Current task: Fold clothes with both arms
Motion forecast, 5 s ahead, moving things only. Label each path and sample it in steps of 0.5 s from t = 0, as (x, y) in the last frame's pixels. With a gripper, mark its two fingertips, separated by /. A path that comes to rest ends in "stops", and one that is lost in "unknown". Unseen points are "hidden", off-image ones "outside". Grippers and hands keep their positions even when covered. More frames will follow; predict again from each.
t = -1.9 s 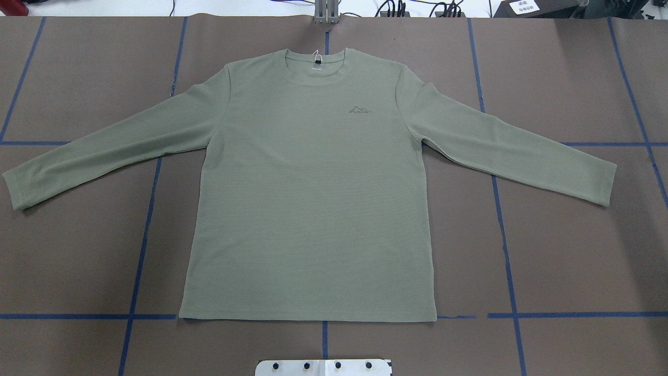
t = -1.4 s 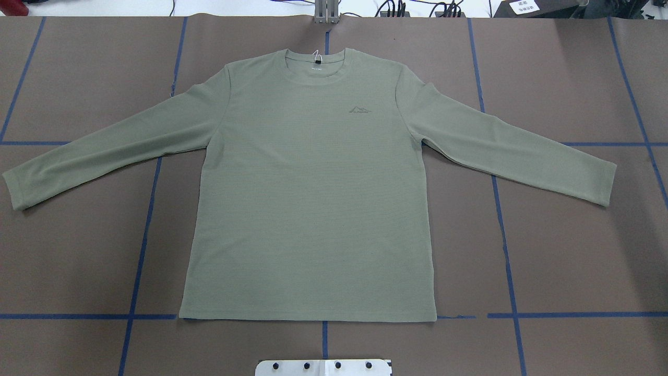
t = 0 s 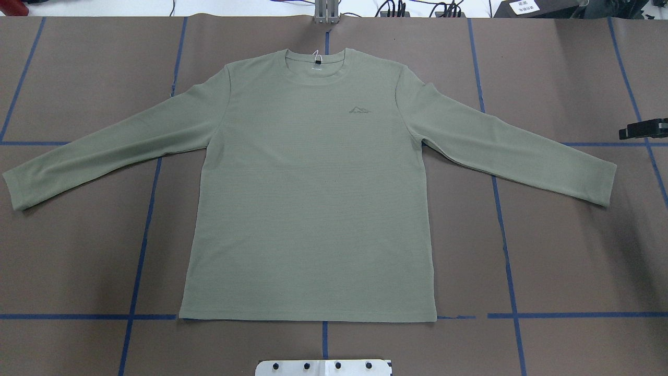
green long-sleeve shirt: (312, 181) (312, 181) (312, 181) (312, 181) (312, 181) (312, 181) (312, 181) (312, 181) (310, 180) (302, 181) (296, 184)
robot's right gripper: (622, 135)/(659, 133) (606, 144)/(636, 143) (610, 155)/(636, 155) (602, 166)/(627, 165) (598, 169)/(621, 168) (597, 168)/(617, 167) (597, 160)/(598, 160) (589, 142)/(590, 142) (559, 99)/(560, 99) (473, 67)/(474, 67) (342, 42)/(343, 42)

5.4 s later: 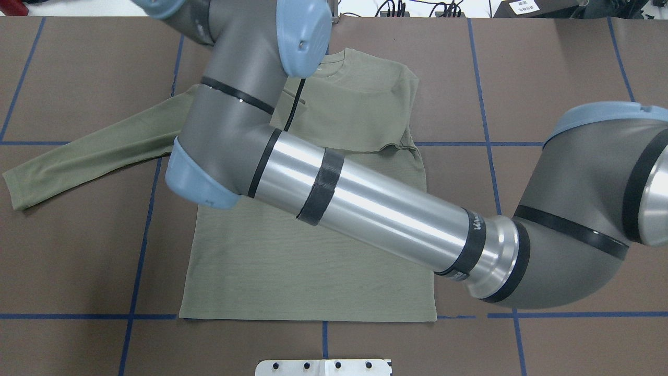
robot's left gripper: outside outside outside outside outside outside outside outside/(13, 190) outside/(20, 207) outside/(28, 215) (6, 195)/(27, 214)
robot's right gripper: (275, 66)/(276, 67) (234, 96)/(235, 96) (233, 97)/(234, 98) (221, 89)/(235, 96) (216, 54)/(256, 72) (295, 12)/(342, 22) (422, 32)/(469, 28) (527, 78)/(572, 68) (557, 94)/(603, 84) stops

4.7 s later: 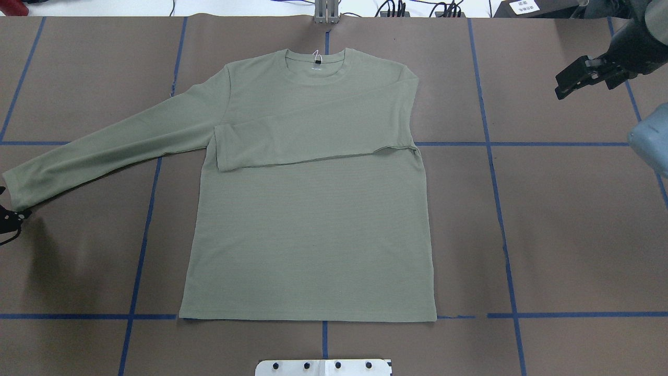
green long-sleeve shirt: (290, 187) (290, 187) (290, 187) (291, 187) (298, 187) (305, 187) (310, 189) stops
robot's left gripper: (2, 191)/(28, 215) (7, 196)/(26, 214) (12, 199)/(24, 210) (30, 194)/(30, 195) (75, 128)/(76, 128) (160, 54)/(160, 54) (294, 64)/(295, 64) (377, 118)/(378, 118) (394, 154)/(395, 154) (379, 151)/(409, 165) (321, 110)/(355, 132)
robot's right gripper: (558, 95)/(605, 85) (558, 95)/(604, 85) (558, 95)/(605, 85) (560, 94)/(607, 84) (602, 87)/(648, 74) (643, 90)/outside (655, 91)/outside (662, 89)/outside (665, 88)/outside (660, 86)/outside (613, 87)/(655, 77)

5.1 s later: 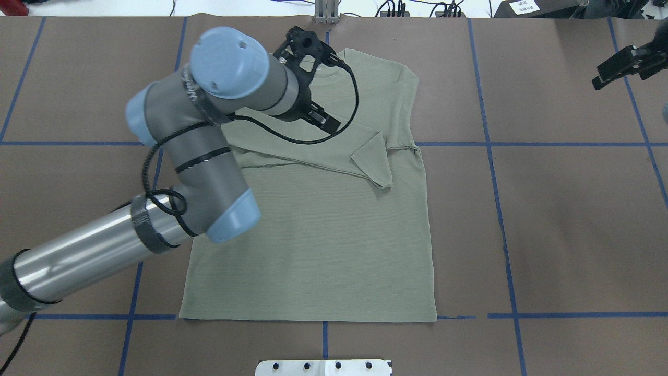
robot's left gripper: (298, 101)/(332, 124) (198, 63)/(228, 92) (143, 53)/(172, 85) (135, 56)/(163, 87) stops
robot's right gripper: (594, 86)/(637, 76) (477, 98)/(521, 92) (382, 115)/(425, 114) (343, 133)/(379, 132) (341, 146)/(371, 144) (346, 154)/(370, 151) (351, 155)/(367, 153) (356, 154)/(359, 154) (357, 152)/(357, 152) (386, 145)/(387, 145) (419, 142)/(419, 142)

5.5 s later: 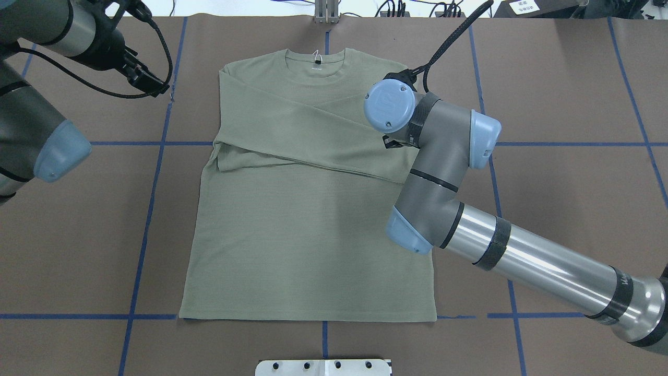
robot's left gripper: (136, 58)/(165, 89) (142, 66)/(173, 94) (145, 121)/(182, 139) (154, 186)/(191, 193) (171, 245)/(200, 244) (172, 283)/(200, 281) (175, 302)/(201, 299) (178, 309)/(203, 305) (177, 311)/(202, 307) (178, 313)/(202, 310) (184, 315)/(200, 312)
robot's right gripper: (414, 140)/(425, 135) (386, 141)/(425, 135) (405, 175)/(449, 180) (398, 225)/(442, 238) (404, 249)/(444, 266) stops

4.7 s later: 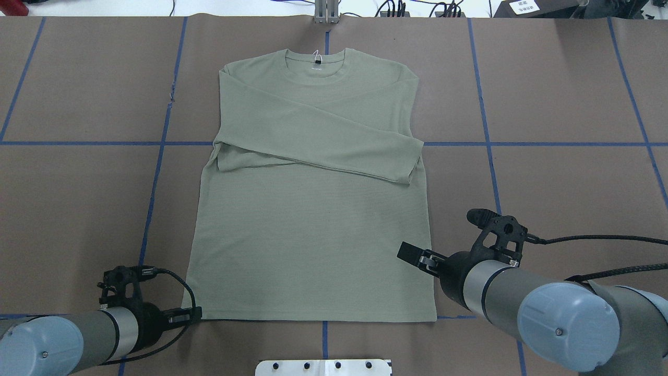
robot's left gripper: (180, 314)/(202, 311) (190, 314)/(196, 313) (198, 310)/(199, 310) (203, 301)/(204, 301) (201, 288)/(202, 287) (200, 286)/(201, 286) (192, 286)/(193, 286) stops
robot's right gripper: (403, 250)/(443, 266) (404, 250)/(444, 266) (419, 249)/(458, 268) (424, 264)/(458, 287) (432, 286)/(462, 308) (430, 305)/(456, 322) (421, 319)/(442, 331) (420, 316)/(443, 327) (422, 309)/(443, 318) (412, 308)/(433, 317) (418, 306)/(422, 308)

